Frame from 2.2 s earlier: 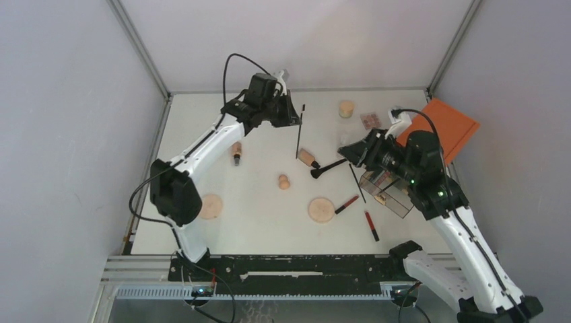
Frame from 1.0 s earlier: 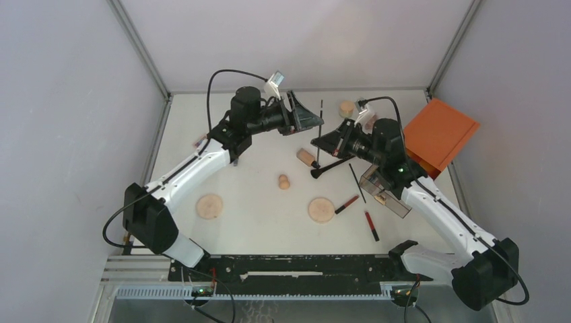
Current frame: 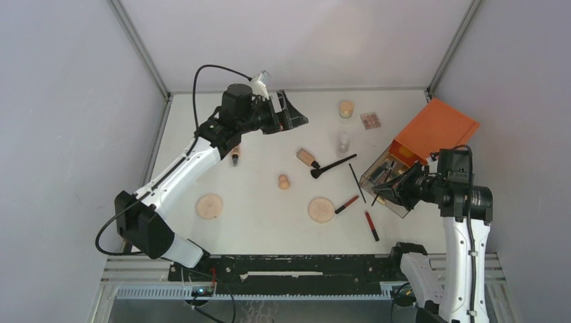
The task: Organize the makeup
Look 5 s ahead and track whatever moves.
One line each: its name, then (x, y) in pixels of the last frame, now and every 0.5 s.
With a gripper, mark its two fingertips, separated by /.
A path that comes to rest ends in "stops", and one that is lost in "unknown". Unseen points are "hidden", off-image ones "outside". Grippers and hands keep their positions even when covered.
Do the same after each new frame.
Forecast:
large black powder brush: (333, 166) (333, 166) (333, 166) (333, 166) (333, 166) (333, 166) (333, 165) (333, 169) (325, 166) (310, 168) (303, 174)
robot's left gripper: (289, 124)/(307, 120) (285, 126)/(304, 122) (285, 126)/(304, 123) (286, 128)/(305, 125) (297, 148)/(317, 151) (323, 149)/(333, 152) (327, 165)/(335, 169) (332, 172)/(333, 173) (320, 174)/(322, 175) (307, 174)/(309, 175) (300, 173)/(301, 175)
robot's right gripper: (375, 189)/(375, 189) (380, 184)/(380, 184) (390, 177)/(393, 183) (390, 173)/(395, 183) (380, 159)/(387, 166) (380, 155)/(387, 161) (380, 155)/(387, 161) (380, 155)/(387, 161) (379, 152)/(385, 157) (351, 158)/(359, 157) (319, 167)/(329, 159)

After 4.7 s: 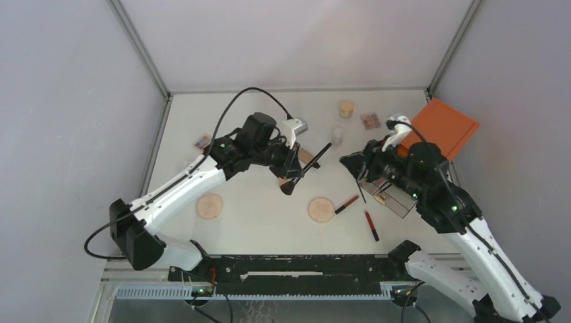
large black powder brush: (305, 170) (303, 176) (300, 183) (299, 186) (297, 188) (316, 177) (368, 141) (385, 174) (392, 173) stops
robot's left gripper: (302, 173)/(303, 174) (302, 178)/(303, 179) (296, 188)/(297, 188) (295, 190)/(295, 190) (293, 191)/(293, 191) (284, 169)/(295, 169) (254, 130)/(270, 124) (259, 133)/(274, 126) (257, 138)/(273, 132) stops
robot's right gripper: (340, 159)/(349, 155) (315, 171)/(323, 161) (305, 186)/(311, 166) (310, 184)/(310, 169) (303, 178)/(303, 178) (308, 183)/(308, 182) (355, 146)/(357, 146) (372, 178)/(373, 179) (379, 174)/(379, 175) stops

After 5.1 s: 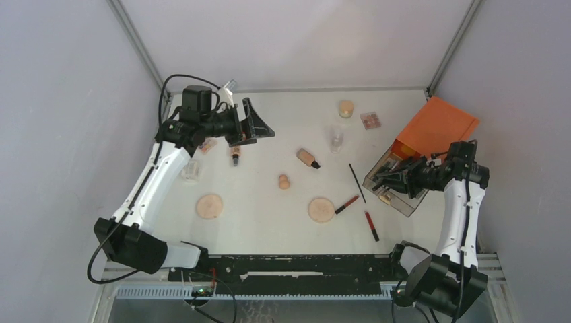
robot's left gripper: (258, 140)/(274, 133) (259, 141)/(275, 134) (259, 141)/(275, 134) (259, 141)/(275, 134) (287, 152)/(306, 155) (267, 141)/(288, 141) stops
robot's right gripper: (379, 178)/(379, 180) (377, 179)/(377, 181) (379, 175)/(380, 183) (385, 172)/(386, 181) (379, 174)/(386, 178) (350, 173)/(363, 174) (344, 175)/(356, 175) (371, 172)/(384, 175) (400, 174)/(407, 183) (386, 169)/(391, 178) (385, 170)/(386, 172)

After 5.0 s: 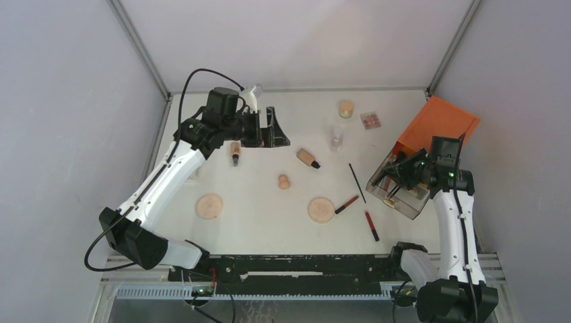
round beige powder puff: (321, 210) (321, 210) (321, 210) (321, 210) (321, 210) (321, 210) hidden (302, 192) stops
robot's left gripper: (269, 143)/(289, 143) (269, 143)/(289, 143) (268, 142)/(289, 142) (266, 145)/(287, 143) (238, 152)/(261, 146) (231, 153)/(253, 147) stops
robot's right gripper: (385, 170)/(386, 172) (397, 172)/(399, 174) (400, 166)/(406, 174) (355, 167)/(364, 168) (330, 203)/(339, 200) (327, 226)/(334, 221) (303, 198)/(310, 193) (332, 203)/(341, 195) (335, 213)/(342, 203) (340, 216)/(346, 206) (343, 206)/(348, 196)

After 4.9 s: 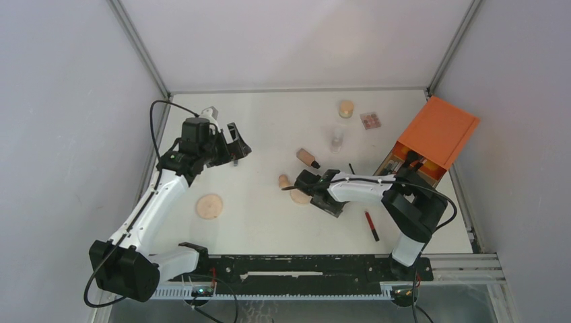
thin black makeup brush: hidden hidden hidden hidden hidden (400, 178) (400, 178) (400, 178) (400, 178) (403, 173) (411, 162)
large black powder brush: (401, 171) (401, 171) (401, 171) (401, 171) (401, 171) (401, 171) (401, 171) (401, 171) (401, 171) (402, 168) (407, 159)
red lip gloss with black cap: hidden hidden (337, 187) (334, 178) (327, 176) (334, 164) (370, 171) (407, 190) (419, 194) hidden hidden
clear plastic drawer: (401, 183) (401, 183) (401, 183) (401, 183) (401, 183) (401, 183) (401, 183) (401, 183) (401, 183) (405, 178) (412, 167)
robot's right gripper: (341, 208)/(347, 198) (341, 201)/(346, 193) (332, 193)/(337, 183) (326, 181)/(332, 173) (327, 179)/(327, 179) (323, 151)/(323, 151) (430, 155)/(430, 155) (409, 169)/(429, 181) (321, 195)/(339, 186) (341, 205)/(361, 200) (355, 184)/(375, 184)

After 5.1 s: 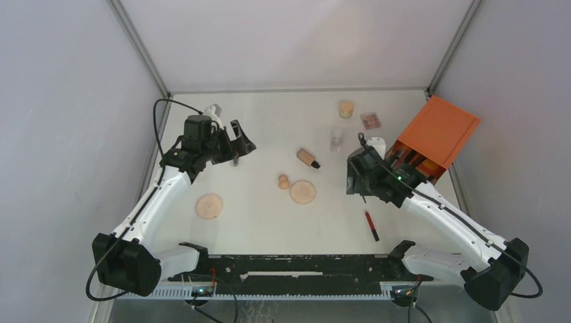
red lip gloss with black cap: (372, 226) (372, 226) (372, 226) (372, 226) (371, 228) (365, 227) (349, 220) hidden hidden hidden hidden
robot's right gripper: (352, 186)/(372, 186) (351, 214)/(369, 216) (355, 222)/(374, 225) (356, 218)/(375, 223) (357, 219)/(375, 224) (355, 225)/(371, 229) (351, 223)/(351, 223) (381, 160)/(381, 160) (435, 168)/(435, 168) (417, 173)/(428, 180) (377, 155)/(388, 157)

